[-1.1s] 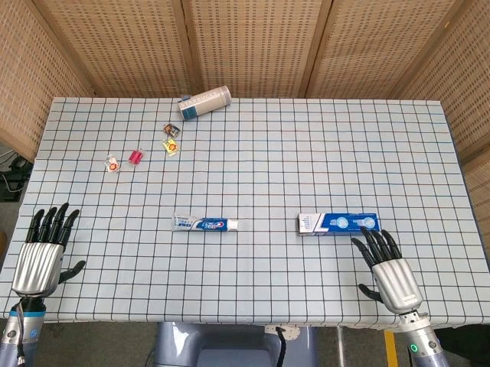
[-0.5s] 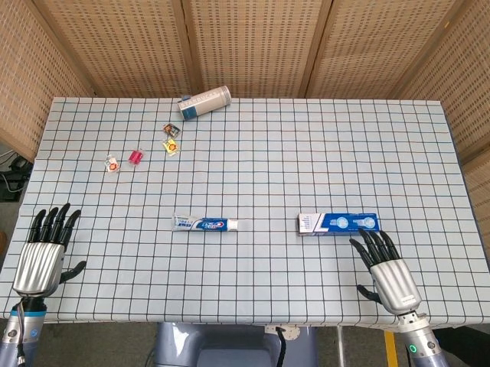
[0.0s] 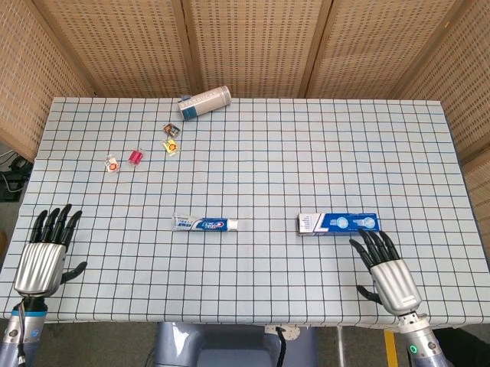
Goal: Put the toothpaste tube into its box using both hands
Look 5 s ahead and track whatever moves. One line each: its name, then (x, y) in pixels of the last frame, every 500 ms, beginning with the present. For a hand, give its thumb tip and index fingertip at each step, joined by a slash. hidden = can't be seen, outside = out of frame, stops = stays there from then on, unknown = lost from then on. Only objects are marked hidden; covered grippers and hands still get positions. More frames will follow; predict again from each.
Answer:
toothpaste tube: (205, 224) (205, 224) (205, 224) (205, 224) (205, 224) (205, 224) (204, 216) (195, 203) (164, 186) (155, 186) (155, 187)
left robot hand: (86, 264)/(81, 212) (100, 252)/(102, 208) (132, 236)/(138, 201) (166, 225)/(174, 197) (184, 229)/(193, 201) (194, 232)/(203, 206) (195, 224)/(203, 202) (188, 212)/(194, 193) (158, 194)/(162, 175) (148, 194)/(152, 175) (148, 196)/(152, 177)
right robot hand: (358, 287)/(351, 240) (358, 287)/(351, 240) (361, 284)/(355, 237) (365, 280)/(361, 234) (366, 279)/(364, 232) (368, 277)/(366, 231) (367, 277)/(366, 231) (360, 274)/(358, 228) (339, 254)/(332, 215) (344, 239)/(337, 203) (353, 239)/(348, 207)

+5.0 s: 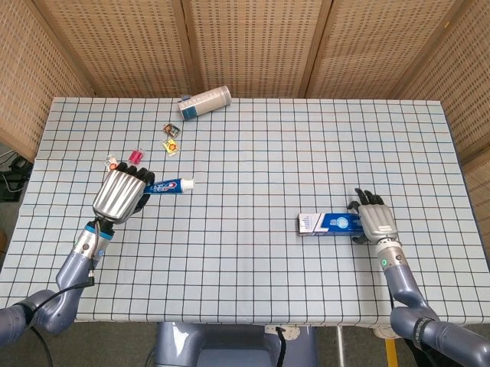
toothpaste tube: (155, 187) (155, 185) (162, 186) (169, 179) (182, 174) (189, 175) (199, 176) (208, 176) (216, 168) (224, 157) hidden
blue and white toothpaste box: (338, 224) (325, 216) (302, 209) (281, 189) (283, 183) (281, 185) (280, 187) (277, 189) (273, 190) (274, 180) (285, 166)
left robot hand: (148, 196)/(152, 177) (148, 193)/(153, 174) (154, 194)/(160, 175) (160, 187)/(168, 167) (170, 182)/(182, 161) (178, 183)/(191, 162) (186, 183)/(199, 163) (198, 184)/(210, 164) (215, 178)/(227, 160) (229, 166)/(243, 145) (226, 158)/(244, 127)
right robot hand: (353, 239)/(348, 207) (340, 229)/(342, 206) (320, 222)/(321, 198) (301, 204)/(303, 178) (302, 200)/(305, 174) (301, 203)/(305, 177) (300, 205)/(304, 179) (296, 207)/(300, 181) (289, 208)/(295, 183) (286, 203)/(294, 177) (296, 193)/(305, 169)

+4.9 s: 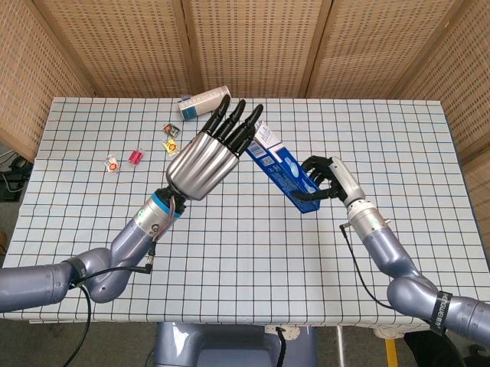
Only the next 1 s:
blue and white toothpaste box: (282, 167) (300, 162) (328, 193)
left robot hand: (237, 158)/(254, 128) (185, 159)/(204, 122) (139, 188)/(152, 159)
right robot hand: (292, 193)/(302, 170) (309, 189)/(318, 166) (339, 214)/(348, 191)

